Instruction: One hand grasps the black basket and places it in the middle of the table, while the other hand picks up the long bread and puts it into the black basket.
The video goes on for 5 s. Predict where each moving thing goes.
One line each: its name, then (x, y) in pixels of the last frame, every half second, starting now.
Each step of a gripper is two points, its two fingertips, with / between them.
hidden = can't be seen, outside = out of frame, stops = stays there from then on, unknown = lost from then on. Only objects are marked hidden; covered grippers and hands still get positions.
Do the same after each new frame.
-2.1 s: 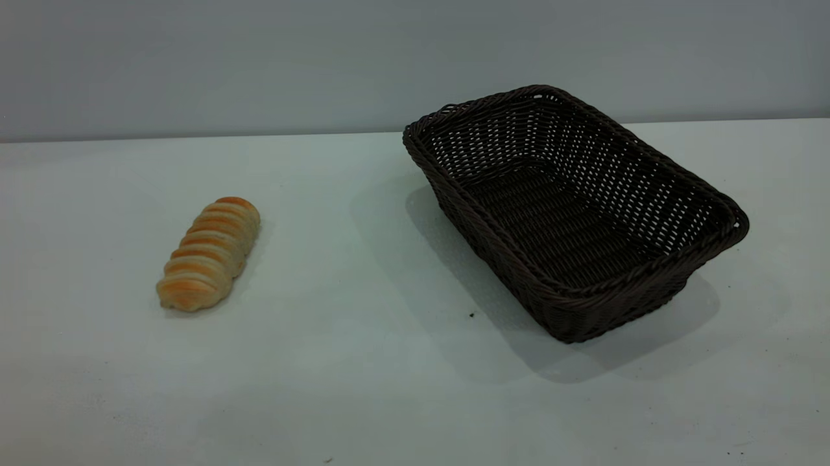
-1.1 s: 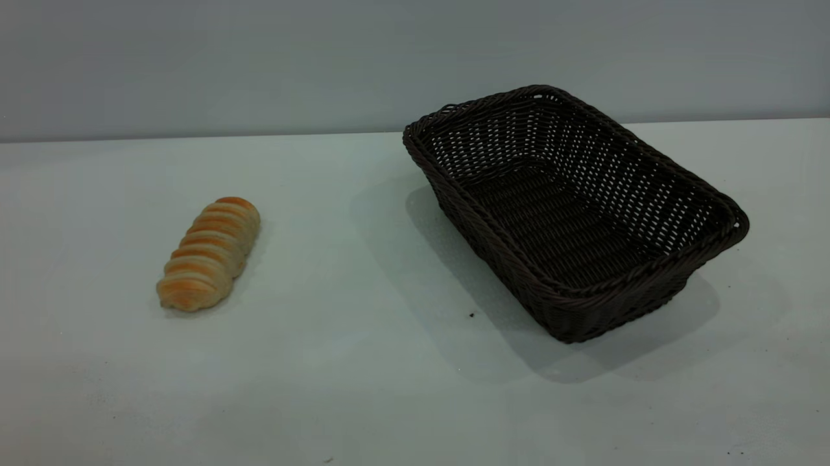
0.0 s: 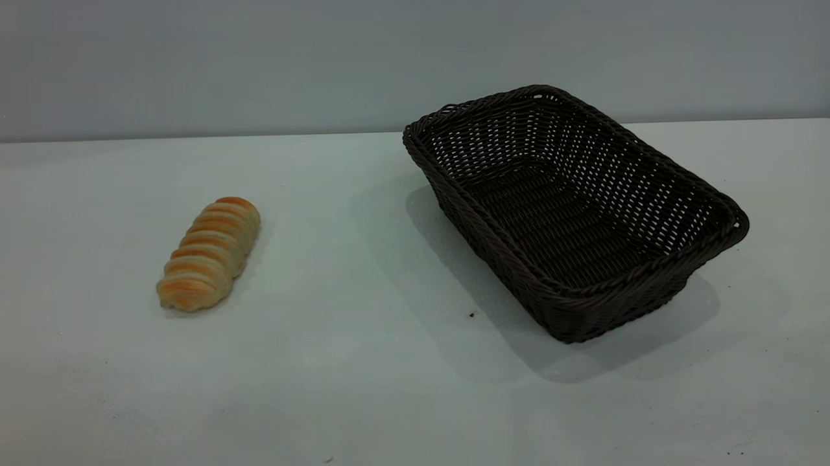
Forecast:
black wicker basket: (573, 214) (573, 214) (573, 214) (573, 213) (571, 211) (569, 210) (568, 210) (549, 221) (499, 251) (392, 267) (388, 282)
robot's right gripper: outside outside outside (709, 216)/(762, 245) (683, 239)/(734, 271) (673, 242)/(720, 276) (679, 237)/(717, 267) (648, 261)/(662, 271) (646, 238)/(662, 243) (534, 232)/(549, 234) (520, 236)/(559, 242)

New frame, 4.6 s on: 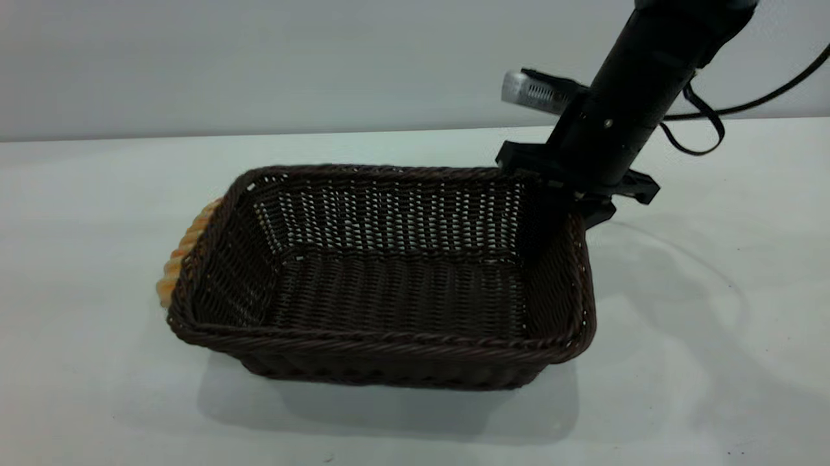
long ridged bread: (210, 254) (210, 254) (210, 254) (210, 254) (210, 254) (210, 254) (210, 254) (206, 244) (211, 198) (278, 173) (301, 216)
robot's left gripper: outside outside outside outside outside (93, 193)/(129, 201) (155, 212)/(178, 224) (176, 265)/(197, 274) (168, 178)/(172, 178) (259, 175)/(262, 174) (285, 167)/(310, 162)
robot's right gripper: (525, 244)/(540, 246) (531, 210)/(577, 219) (667, 56)/(721, 51) outside outside outside outside outside stops

